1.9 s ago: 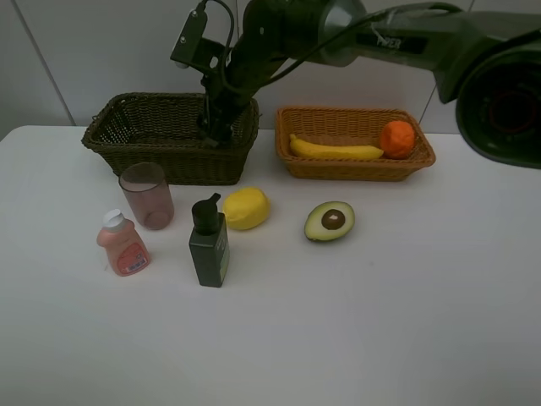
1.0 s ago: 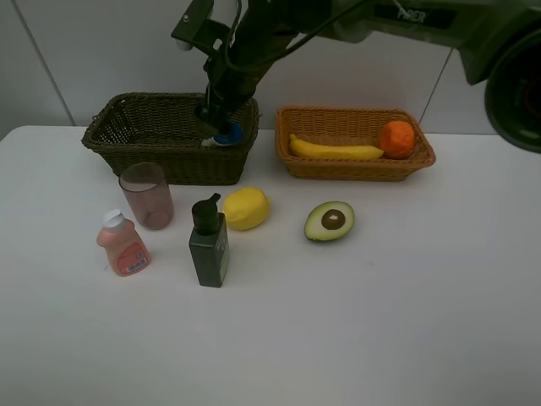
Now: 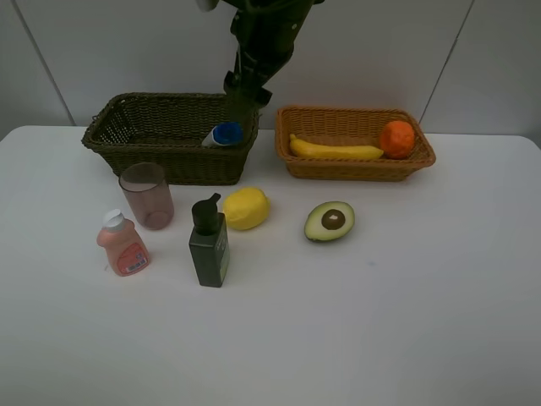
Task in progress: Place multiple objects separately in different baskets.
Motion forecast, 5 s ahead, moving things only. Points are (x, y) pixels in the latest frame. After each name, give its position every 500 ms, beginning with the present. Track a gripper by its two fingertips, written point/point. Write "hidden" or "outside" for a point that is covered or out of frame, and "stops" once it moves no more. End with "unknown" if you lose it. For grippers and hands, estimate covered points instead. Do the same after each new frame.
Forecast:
avocado half: (330, 221) (330, 221) (330, 221) (330, 221) (330, 221) (330, 221) (329, 222) (330, 222) (335, 213) (343, 168) (353, 108)
right gripper: (237, 121)/(252, 107) (274, 136)/(287, 120) (320, 183)/(326, 159) (340, 219)/(341, 190) (339, 231)/(337, 200) (338, 243)/(334, 210) (337, 247)/(333, 215) (338, 245)/(334, 216) (344, 236)/(340, 208) (354, 193)/(349, 165) (361, 134)/(358, 110)

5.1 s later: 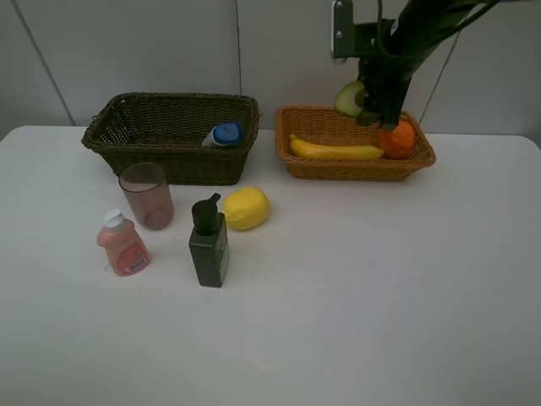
avocado half: (355, 99) (355, 104) (351, 113) (347, 122) (334, 131) (326, 135) stops
right gripper: (362, 124)/(359, 101) (359, 127)/(358, 105) (354, 135)/(354, 112) (350, 142)/(350, 120) (344, 141)/(343, 120) (341, 140)/(339, 120) (340, 140)/(338, 120) (339, 140)/(337, 120) (340, 130)/(339, 109) (338, 114)/(338, 90) (320, 112)/(323, 84)

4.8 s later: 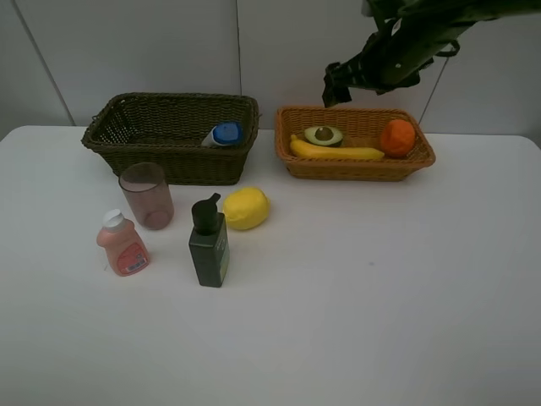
yellow lemon: (246, 208) (246, 208) (246, 208) (246, 208) (246, 208) (246, 208) (246, 208) (245, 209) (244, 210) (243, 208) (241, 198)
right gripper: (327, 107)/(330, 79) (304, 125)/(308, 95) (281, 151)/(286, 121) (270, 187)/(274, 154) (259, 211)/(263, 175) (257, 228)/(258, 193) (256, 237)/(256, 202) (254, 231)/(254, 203) (253, 228)/(253, 204) (252, 226)/(252, 203) (251, 217)/(251, 193)

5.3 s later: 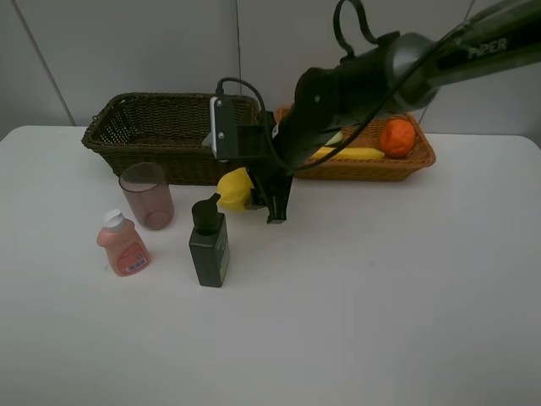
yellow lemon: (239, 189) (250, 178) (298, 133) (341, 104) (348, 109) (354, 114) (358, 121) (354, 133) stops
right gripper: (250, 208)/(250, 184) (263, 198)/(262, 172) (308, 153)/(308, 128) (348, 124)/(350, 100) (353, 128)/(355, 105) (358, 133)/(360, 110) (361, 138)/(363, 114) (359, 145)/(363, 118) stops

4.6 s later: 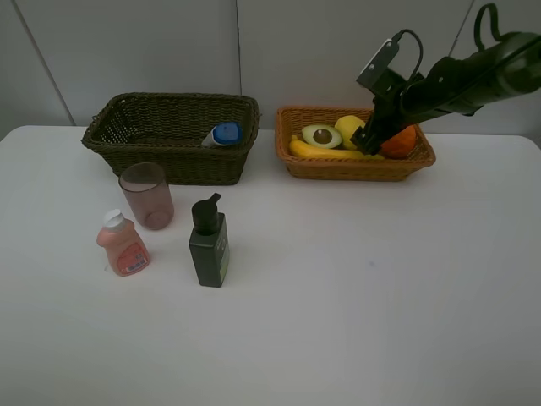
right gripper: (358, 146)/(363, 120) (357, 146)/(363, 120) (356, 145)/(363, 119) (356, 142)/(363, 117) (357, 116)/(366, 92) (371, 118)/(382, 90) (407, 129)/(418, 101) (454, 167)/(454, 145) outside outside outside

